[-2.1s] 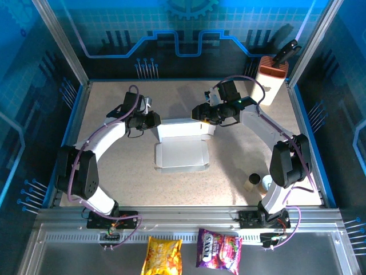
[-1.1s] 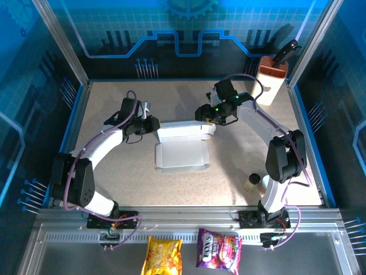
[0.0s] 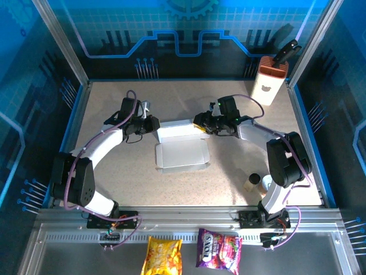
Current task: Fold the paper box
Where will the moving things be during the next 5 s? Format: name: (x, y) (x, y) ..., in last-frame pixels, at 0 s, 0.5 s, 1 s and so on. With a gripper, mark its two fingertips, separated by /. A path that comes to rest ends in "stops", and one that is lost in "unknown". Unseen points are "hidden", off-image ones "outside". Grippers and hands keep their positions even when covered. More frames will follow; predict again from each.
robot's right gripper: (193, 123)/(197, 127) (193, 120)/(193, 120) (196, 120)/(199, 124) (210, 126)/(216, 131) (207, 127)/(212, 133) (205, 126)/(209, 131) (203, 125)/(205, 128) (200, 126)/(202, 130) (200, 127)/(202, 130) (196, 126)/(199, 129) (195, 128)/(198, 131)

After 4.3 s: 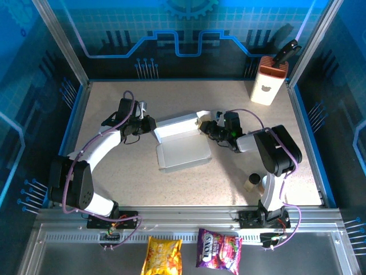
white paper box: (182, 142) (181, 142) (181, 143) (181, 144) (181, 144) (181, 143) (181, 148) (182, 153) (182, 158) stops
robot's left gripper: (152, 126)/(155, 125) (152, 126)/(154, 125) (152, 126)/(155, 125) (152, 126)/(155, 125) (152, 126)/(155, 126) (152, 127)/(155, 126) (155, 132)/(160, 130) (162, 141)/(171, 138) (164, 141)/(170, 139) stops
robot's right gripper: (199, 127)/(201, 129) (196, 126)/(198, 129) (194, 131)/(197, 133) (202, 128)/(207, 130) (208, 123)/(215, 123) (206, 127)/(208, 127) (203, 128)/(203, 128) (191, 127)/(191, 127) (183, 133)/(184, 132) (181, 138)/(181, 138) (180, 142)/(181, 142)

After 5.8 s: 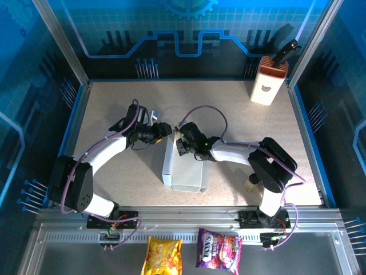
white paper box: (184, 161) (184, 161) (184, 161) (185, 163) (183, 166) (183, 166) (184, 167) (185, 168) (186, 168) (184, 170) (183, 171)
robot's right gripper: (180, 142)/(180, 142) (180, 142)/(180, 142) (180, 142)/(180, 142) (178, 144)/(180, 143) (178, 143)/(182, 140) (185, 143)/(190, 138) (178, 145)/(181, 140) (185, 144)/(188, 139) (177, 143)/(179, 139) (177, 146)/(179, 142) (176, 147)/(178, 143)

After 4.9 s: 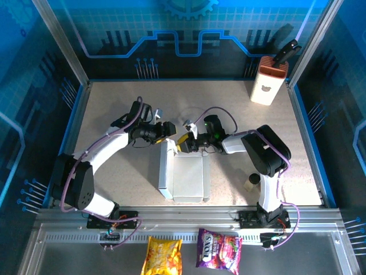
robot's left gripper: (166, 138)/(176, 133) (157, 144)/(167, 142) (159, 151)/(163, 149) (158, 150)/(163, 149) (156, 152)/(162, 150) (151, 154)/(159, 150) (153, 153)/(158, 150) (159, 152)/(163, 149) (169, 149)/(173, 147) (174, 144)/(180, 142) (171, 138)/(178, 136)
robot's right gripper: (176, 146)/(179, 142) (175, 149)/(177, 145) (172, 149)/(173, 145) (167, 150)/(169, 145) (165, 152)/(166, 148) (163, 152)/(163, 148) (161, 152)/(162, 148) (167, 152)/(168, 147) (176, 151)/(178, 147) (181, 151)/(184, 147) (184, 152)/(184, 150)

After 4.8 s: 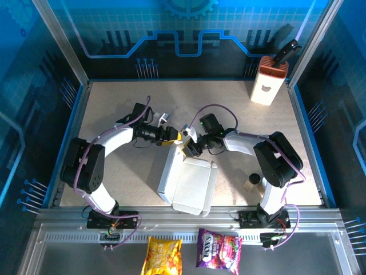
white paper box: (186, 180) (187, 175) (182, 167) (180, 162) (183, 162) (183, 163) (183, 163) (183, 163) (184, 164) stops
robot's left gripper: (174, 141)/(181, 138) (164, 138)/(173, 137) (165, 140)/(171, 139) (167, 140)/(171, 139) (169, 139)/(172, 139) (168, 138)/(173, 137) (169, 132)/(176, 128) (172, 133)/(179, 129) (172, 133)/(178, 130) stops
robot's right gripper: (182, 152)/(184, 149) (184, 149)/(185, 149) (185, 138)/(186, 137) (185, 137)/(186, 137) (184, 143)/(184, 142) (183, 144)/(184, 144) (182, 144)/(183, 144) (182, 144)/(182, 144) (181, 145)/(181, 145) (180, 145)/(183, 140) (183, 148)/(186, 144)

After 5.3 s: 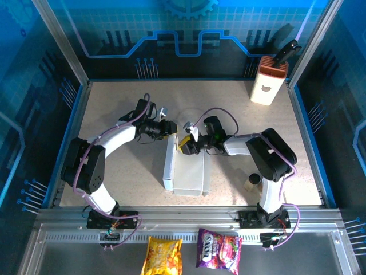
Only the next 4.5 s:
robot's left gripper: (173, 134)/(178, 132) (174, 135)/(179, 133) (174, 137)/(179, 135) (175, 138)/(179, 135) (170, 131)/(178, 128) (174, 141)/(178, 140) stops
robot's right gripper: (179, 148)/(181, 144) (174, 147)/(176, 143) (175, 147)/(178, 142) (175, 144)/(176, 142) (186, 136)/(186, 135) (187, 136)/(188, 136) (184, 141)/(189, 139) (198, 131)/(203, 127) (191, 138)/(194, 134) (184, 139)/(186, 135)

